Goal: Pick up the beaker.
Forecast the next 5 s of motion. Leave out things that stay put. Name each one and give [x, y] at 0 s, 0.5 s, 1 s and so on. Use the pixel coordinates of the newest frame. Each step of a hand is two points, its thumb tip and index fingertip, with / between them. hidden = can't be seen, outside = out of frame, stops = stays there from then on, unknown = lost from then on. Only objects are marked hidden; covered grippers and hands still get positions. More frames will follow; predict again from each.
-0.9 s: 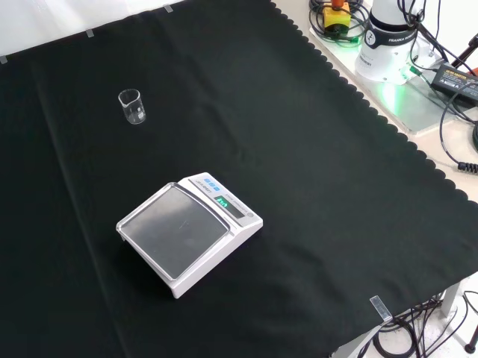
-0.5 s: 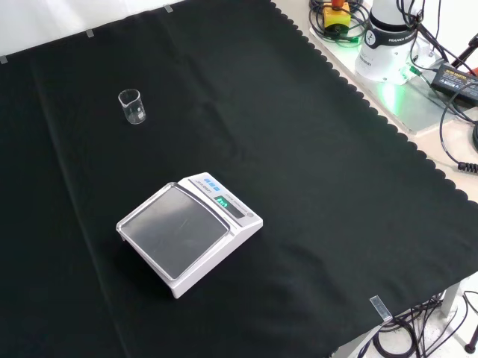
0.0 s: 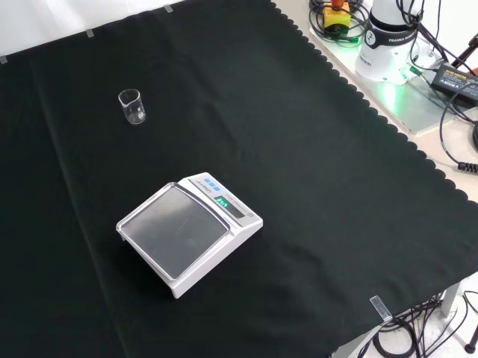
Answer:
small clear glass beaker: [132, 107] [132, 107] [132, 107] [132, 107] [132, 107] [132, 107] [132, 107] [132, 107] [132, 107] [137, 107] [136, 97]
white five-fingered robot hand: outside outside [174, 31]/[123, 5] [137, 61]/[90, 36] [130, 80]/[87, 55] [132, 94]/[93, 68] [134, 108]/[99, 82] [138, 109]/[105, 84] [139, 117]/[107, 91] [143, 117]/[119, 97] [142, 108]/[118, 89]

